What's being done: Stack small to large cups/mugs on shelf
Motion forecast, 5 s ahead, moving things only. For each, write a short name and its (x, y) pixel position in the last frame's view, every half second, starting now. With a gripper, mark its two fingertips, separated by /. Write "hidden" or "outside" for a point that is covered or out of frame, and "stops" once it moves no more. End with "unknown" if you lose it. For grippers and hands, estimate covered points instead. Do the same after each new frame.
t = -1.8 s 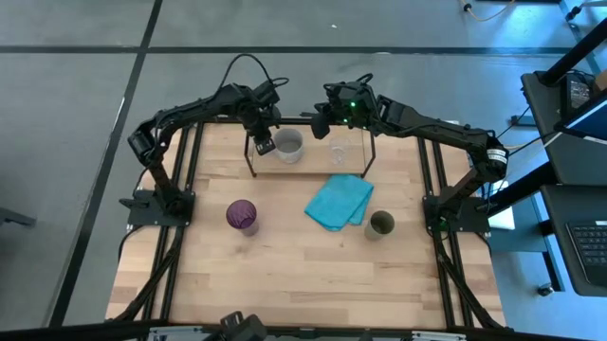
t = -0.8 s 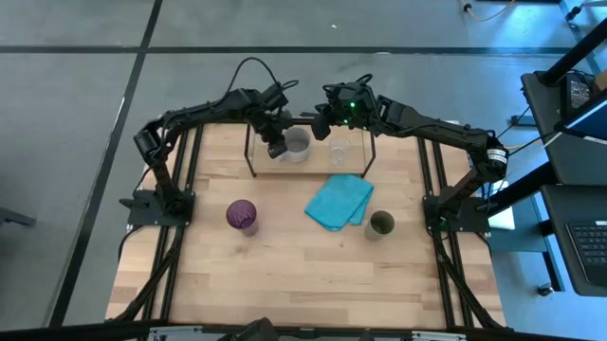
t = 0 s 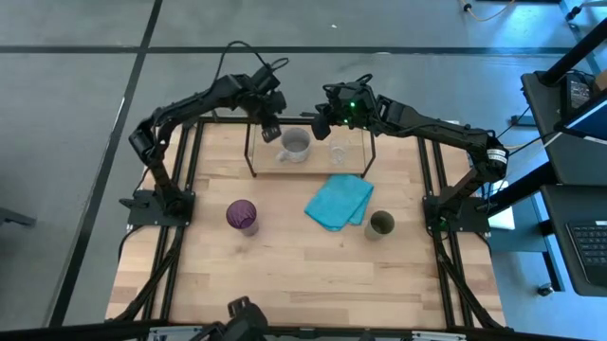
robot's left gripper: (279, 127)/(279, 127) (275, 141)/(275, 141) (282, 152)/(282, 152) (288, 155)/(288, 155) (295, 152)/(295, 152) (295, 150)/(295, 150) (291, 150)/(291, 150) (291, 152)/(291, 152) (296, 156)/(296, 156) (296, 155)/(296, 155) (282, 140)/(282, 140)

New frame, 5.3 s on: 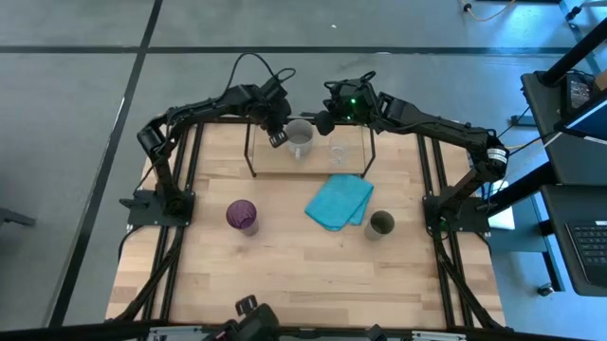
white mug: (299, 138) (301, 138) (301, 138) (302, 139) (306, 147) (306, 148) (306, 149) (310, 150) (314, 151) (317, 152) (320, 152)
robot's left gripper: (283, 132)/(283, 132) (287, 129)/(287, 129) (291, 123)/(291, 123) (295, 123)/(295, 123) (300, 132)/(300, 132) (297, 135)/(297, 135) (289, 141)/(289, 141) (295, 148)/(295, 148) (298, 147)/(298, 147) (303, 147)/(303, 147) (304, 147)/(304, 147)

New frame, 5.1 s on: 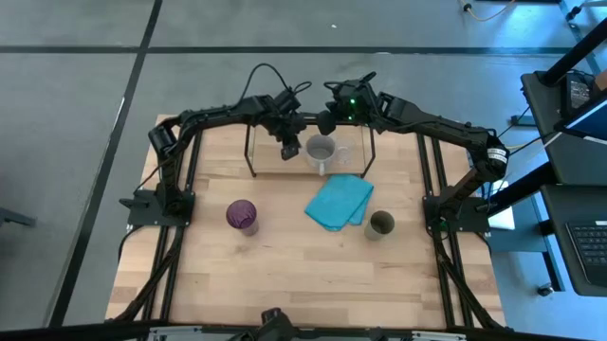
robot's left gripper: (301, 146)/(301, 146) (291, 146)/(291, 146) (293, 148)/(293, 148) (281, 123)/(281, 123) (268, 116)/(268, 116) stops
robot's right gripper: (326, 105)/(327, 104) (324, 114)/(325, 113) (305, 106)/(305, 105) (299, 111)/(299, 111) (314, 145)/(314, 145) (311, 152)/(312, 151) (309, 150)/(310, 148) (309, 146)/(310, 145) (307, 148)/(308, 147) (305, 146)/(306, 144) (303, 143)/(305, 142)

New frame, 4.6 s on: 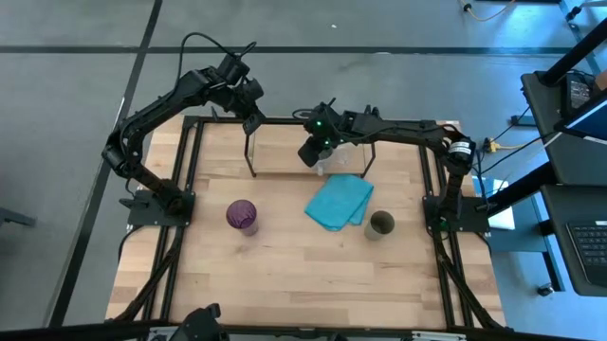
robot's right gripper: (305, 145)/(306, 144) (305, 142)/(306, 140) (314, 138)/(315, 137) (312, 143)/(314, 141) (308, 143)/(309, 142) (308, 140)/(309, 139) (310, 136)/(311, 135) (305, 141)/(307, 140) (304, 137)/(306, 136) (305, 161)/(306, 159) (308, 164)/(310, 162)

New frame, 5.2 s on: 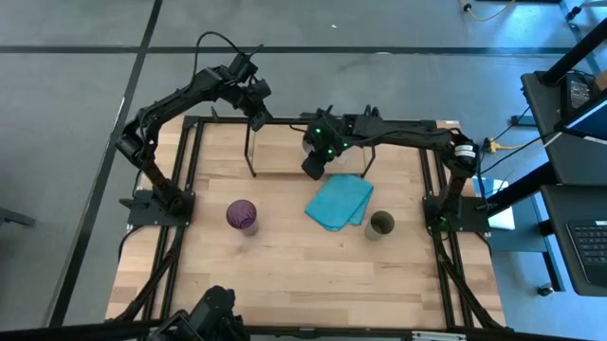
robot's right gripper: (307, 163)/(309, 162) (308, 163)/(310, 161) (308, 166)/(310, 164) (308, 166)/(310, 164) (306, 168)/(307, 167) (307, 166)/(309, 165) (295, 159)/(296, 157) (326, 136)/(327, 134) (356, 178)/(359, 175) (394, 207)/(399, 206) (387, 223)/(399, 221)

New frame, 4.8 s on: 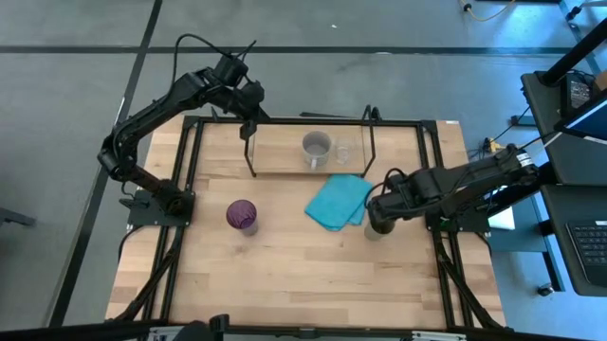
gray-green cup: (379, 225) (379, 225) (378, 224) (366, 214) (332, 189) (302, 166) (293, 152) (288, 143) stops
robot's left gripper: (271, 121)/(271, 121) (271, 121)/(271, 121) (271, 121)/(271, 121) (268, 121)/(268, 121) (261, 115)/(261, 115) (251, 113)/(251, 113) (249, 111)/(249, 111) (249, 111)/(249, 111) (260, 113)/(260, 113) (268, 135)/(268, 135) (275, 141)/(275, 141)
robot's right gripper: (390, 216)/(401, 214) (389, 226)/(401, 224) (386, 225)/(391, 224) (380, 215)/(381, 215) (345, 175)/(345, 175) (309, 152)/(309, 151) (296, 138)/(296, 137) (299, 133)/(300, 132) stops

